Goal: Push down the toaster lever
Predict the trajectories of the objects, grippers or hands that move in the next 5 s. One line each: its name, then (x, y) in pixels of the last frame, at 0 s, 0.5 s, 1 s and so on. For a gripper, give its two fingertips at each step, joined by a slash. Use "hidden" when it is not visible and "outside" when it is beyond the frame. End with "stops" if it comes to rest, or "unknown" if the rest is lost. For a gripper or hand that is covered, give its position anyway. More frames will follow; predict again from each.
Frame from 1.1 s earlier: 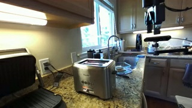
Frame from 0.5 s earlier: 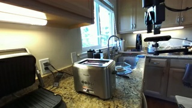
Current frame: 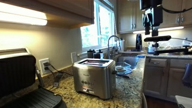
black toaster lever: (114, 72) (114, 72) (114, 72) (114, 72) (114, 72) (114, 72) (114, 72) (114, 72) (114, 73) (114, 76) (115, 80)
gripper: (148, 35)/(155, 36) (132, 41)/(133, 44) (125, 52)/(121, 56) (125, 53)/(121, 57) (124, 56)/(120, 60) (124, 61)/(119, 66) (122, 69)/(119, 72) (120, 70)/(120, 71) (116, 72)/(116, 72) (117, 76)/(117, 76) (116, 82)/(116, 82)

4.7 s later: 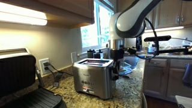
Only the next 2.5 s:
gripper: (117, 79)/(117, 79) (116, 82)/(115, 82) (115, 81)/(115, 81) (114, 69)/(114, 69) (121, 61)/(120, 62) (130, 55)/(129, 57)

